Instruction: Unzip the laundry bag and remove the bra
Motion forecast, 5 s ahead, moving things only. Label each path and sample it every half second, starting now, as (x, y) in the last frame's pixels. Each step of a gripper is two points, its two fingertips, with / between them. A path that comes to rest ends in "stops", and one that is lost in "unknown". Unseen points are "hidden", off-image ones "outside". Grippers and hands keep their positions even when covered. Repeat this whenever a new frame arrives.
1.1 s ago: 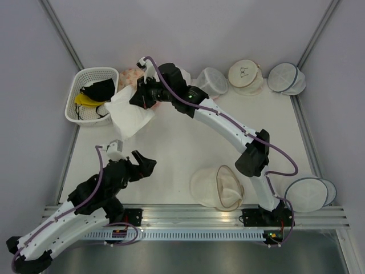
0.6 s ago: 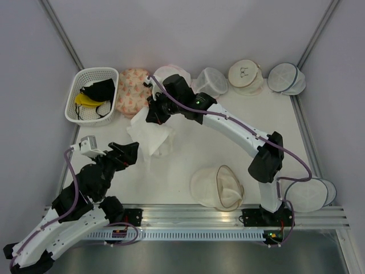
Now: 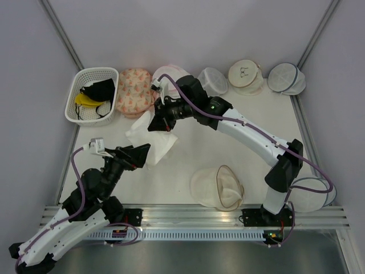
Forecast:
white fabric bra: (151, 139) (158, 143) (161, 143) (140, 116) (108, 87) (105, 70) (90, 79) (87, 92) (88, 99) (85, 99) (85, 99)
robot's left gripper: (136, 144)/(149, 143) (145, 142)/(151, 142) (149, 140)/(149, 140) (141, 120)/(141, 120) (100, 79)/(100, 79) (100, 61)/(100, 61) (89, 63)/(89, 63) (78, 101)/(78, 101) (75, 113)/(84, 100) (98, 118)/(109, 103) (135, 136)/(147, 130)
robot's right gripper: (149, 129)/(149, 129) (151, 134)/(151, 134) (156, 135)/(161, 128) (180, 141)/(192, 128) (194, 152)/(206, 139) (196, 161)/(209, 148) (194, 165)/(207, 153) (191, 166)/(204, 154) (190, 167)/(203, 155) (201, 156)/(215, 149) (196, 186)/(196, 186)

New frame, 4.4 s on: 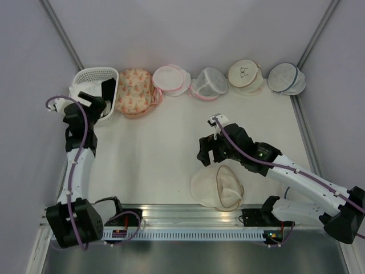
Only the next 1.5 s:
robot's left gripper: (90, 114)/(100, 98) (134, 134)/(146, 128) (141, 143)/(153, 139) (147, 149)/(158, 149)
robot's right gripper: (198, 157)/(214, 148) (198, 181)/(198, 181) (184, 195)/(197, 188) (170, 175)/(187, 165)

